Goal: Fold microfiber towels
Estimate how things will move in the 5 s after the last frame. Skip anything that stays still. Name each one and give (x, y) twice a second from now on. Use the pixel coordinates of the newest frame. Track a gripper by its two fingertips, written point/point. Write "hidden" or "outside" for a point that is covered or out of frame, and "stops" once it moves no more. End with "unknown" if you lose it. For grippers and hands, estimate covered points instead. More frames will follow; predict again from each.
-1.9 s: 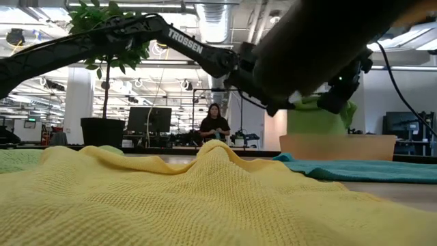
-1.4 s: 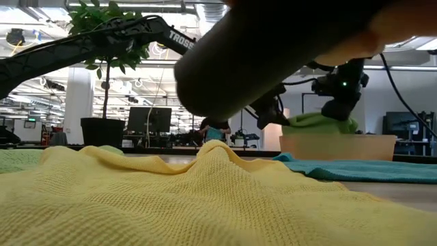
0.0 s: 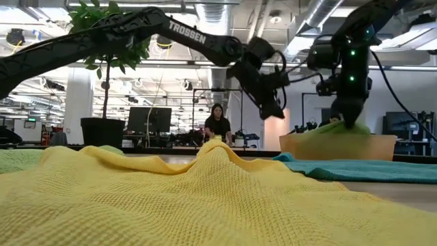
robot's left gripper: (283, 114)/(284, 118) (281, 94)/(282, 96) (257, 92)/(256, 89) (252, 89)/(251, 85) (252, 75)/(252, 71) (275, 67)/(276, 63) (306, 81)/(313, 81) (322, 80)/(332, 81) (322, 80)/(332, 80) (333, 132)/(343, 138) (353, 165)/(364, 173)
robot's right gripper: (349, 129)/(352, 121) (329, 111)/(336, 105) (320, 98)/(327, 94) (351, 76)/(347, 77) outside/(417, 90) outside outside outside outside outside outside

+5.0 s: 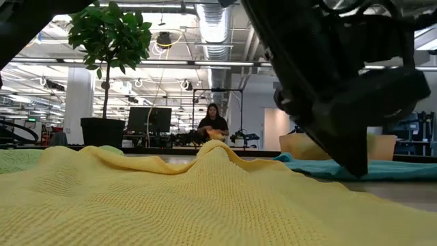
teal microfiber towel: (365, 170) (366, 169) (368, 166) (370, 154) (362, 147) (360, 147) (359, 147) (363, 154) (356, 162) stops
robot's left gripper: (353, 165)/(364, 173) (351, 162)/(363, 169) (347, 174)/(356, 182) (340, 137)/(340, 137) (311, 122)/(311, 122) (284, 125)/(284, 125) (280, 136)/(280, 136) (280, 132)/(287, 137) (288, 114)/(296, 122) (309, 139)/(314, 149) (312, 141)/(318, 149)
robot's right gripper: outside outside outside outside outside (412, 118)/(412, 117) (399, 120)/(400, 117) (397, 126)/(399, 114) (389, 115)/(392, 99) (407, 89)/(404, 83) (420, 89)/(412, 83)

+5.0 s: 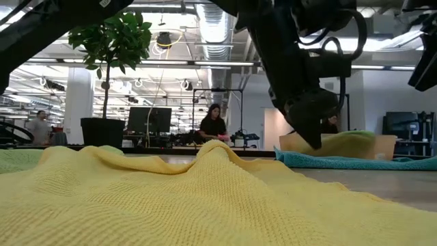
teal microfiber towel: (356, 162) (356, 162) (352, 162) (345, 159) (345, 153) (350, 148) (364, 147) (371, 151) (376, 155) (381, 159) (384, 162)
robot's left gripper: (312, 141)/(318, 149) (306, 158)/(312, 168) (280, 166)/(280, 167) (267, 154)/(267, 154) (325, 136)/(325, 136) (359, 115)/(359, 115) (374, 99)/(374, 99) (381, 108)/(381, 108) (379, 105)/(388, 107) (383, 94)/(400, 99) (380, 83)/(396, 92)
robot's right gripper: (420, 89)/(412, 83) (420, 88)/(412, 83) (420, 88)/(412, 84) (420, 88)/(412, 84) (420, 89)/(413, 83) (424, 90)/(416, 84) (424, 90)/(416, 83) outside/(426, 71) outside/(426, 71) (436, 72)/(424, 69) outside/(430, 67)

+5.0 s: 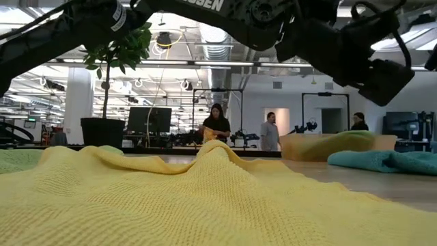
teal microfiber towel: (384, 162) (384, 162) (384, 162) (363, 161) (342, 161) (330, 161) stops
robot's left gripper: (380, 83)/(396, 92) (358, 132)/(372, 138) (345, 149)/(359, 156) (314, 162)/(323, 172) (284, 156)/(289, 165) (288, 91)/(294, 95) (254, 70)/(259, 77) (251, 67)/(258, 73) stops
robot's right gripper: outside/(430, 67) outside/(430, 67) outside/(430, 67) outside/(430, 67) outside/(430, 67) outside/(412, 81) (389, 132)/(363, 120) (390, 153)/(359, 140) (375, 156)/(350, 144) (366, 181)/(342, 163) (367, 173)/(356, 166)

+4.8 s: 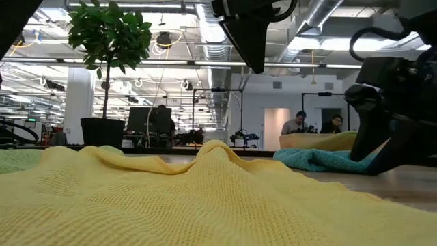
teal microfiber towel: (330, 161) (331, 158) (329, 152) (318, 144) (316, 143) (314, 144) (311, 145) (318, 150) (324, 153) (327, 154) (328, 154)
robot's left gripper: (252, 67)/(258, 73) (252, 67)/(258, 73) (252, 67)/(258, 73) (252, 67)/(258, 73) (252, 67)/(258, 74) (252, 68)/(258, 74) (252, 69)/(259, 75) (252, 69)/(259, 75) (252, 69)/(259, 75) (252, 69)/(260, 75) (253, 79)/(263, 84)
robot's right gripper: (369, 175)/(351, 162) (364, 156)/(363, 155) (334, 130)/(334, 130) (306, 102)/(306, 102) (296, 97)/(295, 96) (308, 107)/(308, 106) (288, 104)/(288, 104) (311, 123)/(311, 122) (330, 131)/(328, 129) (347, 140)/(336, 130) (352, 122)/(338, 112)

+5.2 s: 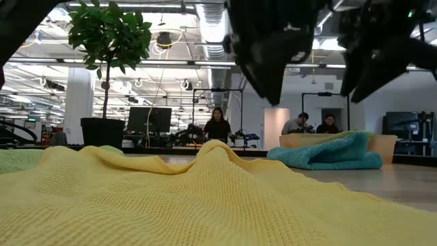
teal microfiber towel: (328, 154) (328, 154) (328, 154) (328, 154) (327, 155) (327, 155) (333, 148) (338, 145) (337, 144) (332, 140) (330, 142)
robot's left gripper: (266, 97)/(275, 104) (313, 133)/(323, 145) (303, 159)/(310, 170) (297, 159)/(305, 171) (286, 164)/(291, 171) (291, 166)/(291, 166) (314, 139)/(314, 139) (316, 133)/(317, 133) (320, 127)/(320, 127) (322, 114)/(322, 114) (322, 114)/(322, 114)
robot's right gripper: (354, 102)/(342, 95) (384, 49)/(365, 54) (398, 44)/(373, 50) (398, 44)/(373, 50) (398, 44)/(373, 50) (408, 41)/(380, 50) (406, 91)/(379, 86) (368, 119)/(354, 108) (360, 129)/(347, 119) (354, 136)/(345, 124) (346, 137)/(339, 126)

